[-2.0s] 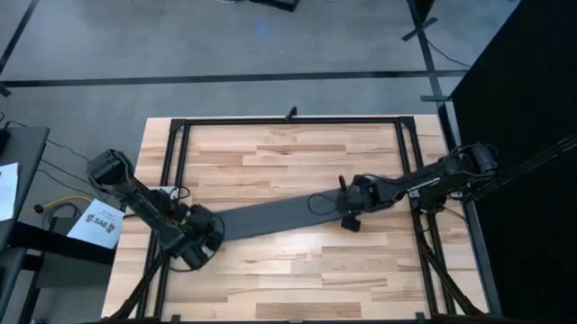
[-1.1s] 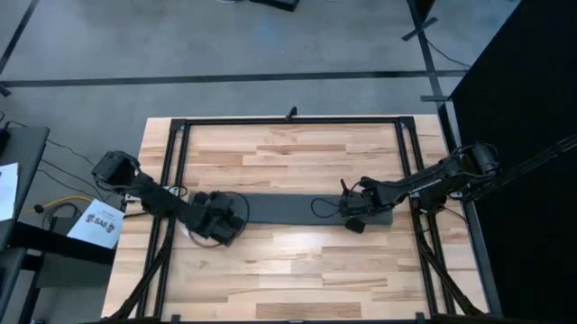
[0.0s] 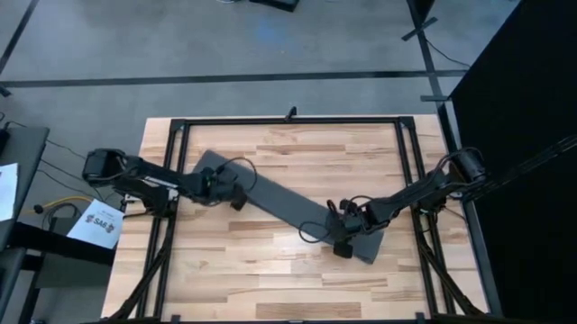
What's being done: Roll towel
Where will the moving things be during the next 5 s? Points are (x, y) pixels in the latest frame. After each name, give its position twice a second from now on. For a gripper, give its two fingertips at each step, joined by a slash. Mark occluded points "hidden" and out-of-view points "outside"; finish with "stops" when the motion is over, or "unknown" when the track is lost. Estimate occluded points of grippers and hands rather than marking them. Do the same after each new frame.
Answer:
left gripper: (227, 180)/(225, 186) (233, 167)/(232, 174) (262, 184)/(258, 192) (276, 189)/(272, 197) (274, 190)/(270, 197) (272, 190)/(269, 197) (272, 190)/(269, 197) (272, 190)/(269, 197) (273, 191)/(269, 198) (290, 189)/(290, 196) (292, 218)/(291, 226)
right gripper: (332, 227)/(335, 234) (329, 230)/(333, 237) (321, 243)/(324, 250) (328, 246)/(332, 252) (340, 251)/(345, 258) (347, 258)/(352, 265) (347, 264)/(352, 270) (342, 262)/(347, 269) (342, 260)/(348, 267) (331, 244)/(336, 253) (334, 260)/(339, 265)

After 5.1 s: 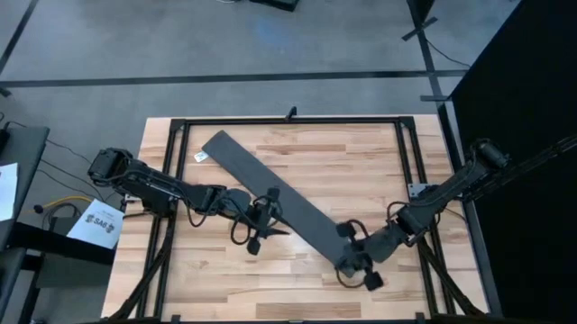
folded gray towel: (284, 202) (283, 200) (279, 190) (277, 180) (279, 180) (288, 182) (290, 186) (292, 189) (298, 192) stops
left gripper: (291, 226)/(290, 234) (291, 208)/(289, 215) (279, 187)/(276, 195) (274, 173)/(271, 181) (265, 168)/(262, 175) (261, 167)/(258, 174) (246, 161)/(242, 168) (235, 163)/(232, 170) (233, 161)/(230, 168) (252, 143)/(251, 150) (270, 129)/(271, 135)
right gripper: (335, 265)/(341, 269) (344, 247)/(350, 254) (346, 231)/(351, 238) (333, 207)/(336, 214) (321, 195)/(325, 201) (334, 199)/(338, 204) (317, 196)/(320, 199) (297, 194)/(300, 197) (301, 194)/(303, 196) (304, 184)/(306, 186) (318, 166)/(319, 168)

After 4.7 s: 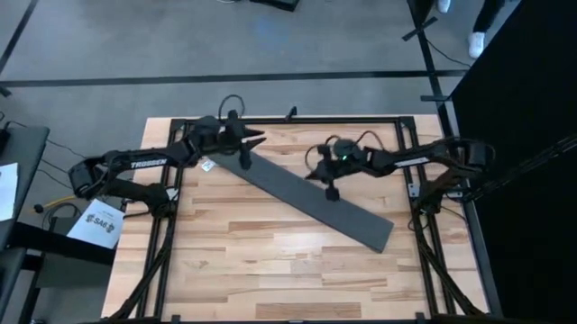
left gripper: (265, 132)/(266, 139) (273, 126)/(275, 132) (272, 113)/(274, 120) (274, 110)/(276, 116) (275, 114)/(277, 120) (277, 120)/(279, 126) (270, 131)/(272, 137) (255, 139)/(254, 146) (256, 140)/(249, 148) (252, 137)/(243, 146) (233, 135)/(226, 141)
right gripper: (305, 177)/(307, 179) (326, 158)/(328, 160) (335, 165)/(338, 168) (341, 173)/(345, 175) (339, 177)/(343, 179) (334, 181)/(339, 184) (328, 181)/(333, 183) (322, 175)/(327, 177) stops

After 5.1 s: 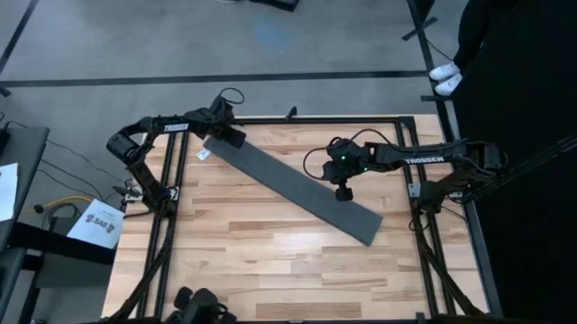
folded gray towel: (293, 185) (293, 185) (286, 184) (282, 182) (287, 181) stops
left gripper: (229, 135)/(223, 140) (252, 131)/(246, 141) (258, 139)/(253, 147) (264, 145)/(259, 152) (270, 140)/(264, 149) (274, 127)/(272, 135) (279, 114)/(279, 121) (280, 108)/(281, 115) (279, 108)/(280, 113) (283, 127)/(284, 133) (282, 126)/(283, 132)
right gripper: (322, 178)/(326, 181) (323, 180)/(327, 183) (319, 195)/(324, 198) (317, 204)/(322, 208) (322, 195)/(327, 199) (321, 181)/(325, 184) (320, 168)/(323, 170) (318, 159)/(321, 161) (317, 156)/(320, 157) (333, 167)/(338, 170) (334, 169)/(339, 172)

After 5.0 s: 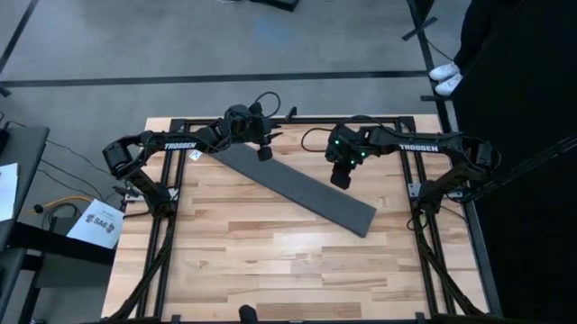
folded gray towel: (287, 181) (287, 181) (287, 181) (287, 181) (287, 181) (287, 180) (287, 180) (288, 176) (288, 172) stops
left gripper: (282, 126)/(283, 132) (281, 128)/(282, 132) (283, 132)/(283, 136) (284, 136)/(285, 139) (285, 140)/(286, 143) (287, 143)/(287, 146) (288, 146)/(288, 149) (290, 146)/(290, 148) (290, 145)/(290, 148) (299, 150)/(299, 152) (314, 159)/(314, 162)
right gripper: (334, 169)/(339, 172) (334, 169)/(339, 172) (340, 176)/(346, 179) (347, 182)/(353, 185) (353, 189)/(359, 192) (355, 195)/(361, 199) (357, 202)/(362, 206) (360, 198)/(366, 203) (362, 189)/(368, 193) (362, 183)/(367, 187) (362, 180)/(367, 184)

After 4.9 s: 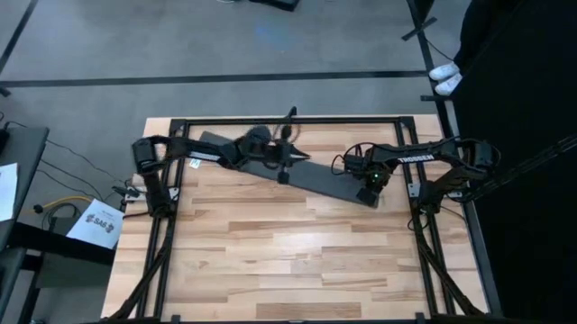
folded gray towel: (288, 169) (288, 169) (286, 168) (284, 168) (282, 167) (279, 166) (277, 165) (274, 164) (279, 165) (282, 165) (277, 169)
left gripper: (310, 156)/(310, 158) (332, 171)/(328, 177) (328, 173)/(324, 179) (324, 175)/(321, 181) (323, 175)/(320, 181) (323, 175)/(319, 180) (323, 175)/(319, 180) (323, 175)/(319, 180) (323, 175)/(319, 180) (321, 175)/(318, 180) (317, 180)/(313, 185)
right gripper: (362, 180)/(367, 184) (362, 180)/(367, 184) (359, 178)/(365, 182) (357, 176)/(363, 180) (354, 175)/(359, 179) (351, 174)/(355, 179) (347, 174)/(352, 178) (341, 171)/(345, 176) (345, 169)/(351, 174) (362, 170)/(367, 175) (357, 181)/(361, 187)

